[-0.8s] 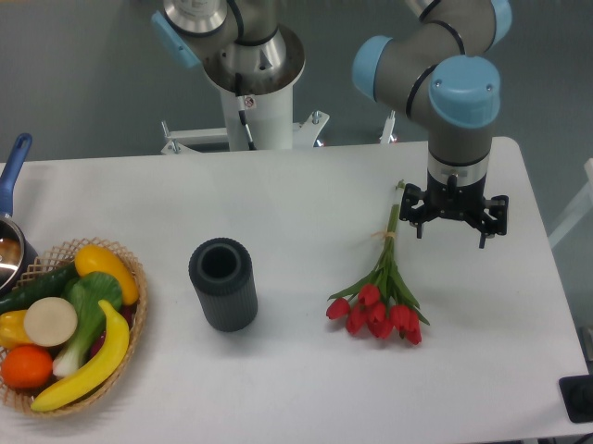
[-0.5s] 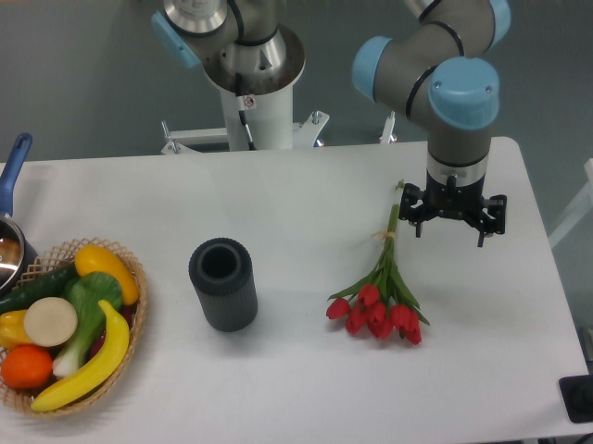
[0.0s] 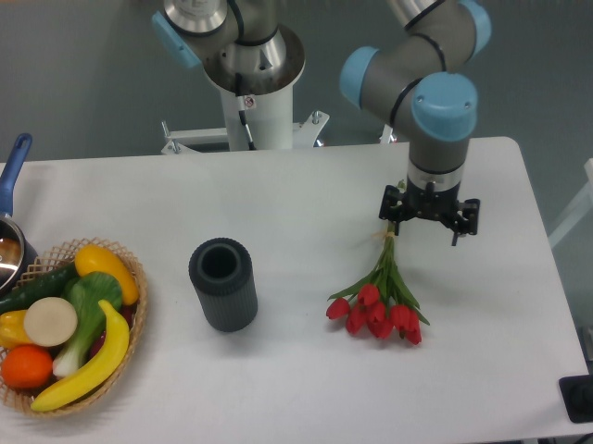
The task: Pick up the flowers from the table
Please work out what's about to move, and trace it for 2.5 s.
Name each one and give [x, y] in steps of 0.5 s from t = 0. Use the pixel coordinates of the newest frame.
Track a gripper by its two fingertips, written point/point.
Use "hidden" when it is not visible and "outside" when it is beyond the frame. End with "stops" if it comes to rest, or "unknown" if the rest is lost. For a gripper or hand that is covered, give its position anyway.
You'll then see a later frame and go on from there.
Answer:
bunch of red tulips: [383, 285] [383, 285] [383, 285] [385, 285] [415, 279] [432, 276]
gripper: [451, 239]/[398, 229] [430, 247]/[381, 237] [412, 273]/[365, 264] [387, 281]/[387, 281] [408, 273]/[408, 273] [449, 263]/[449, 263]

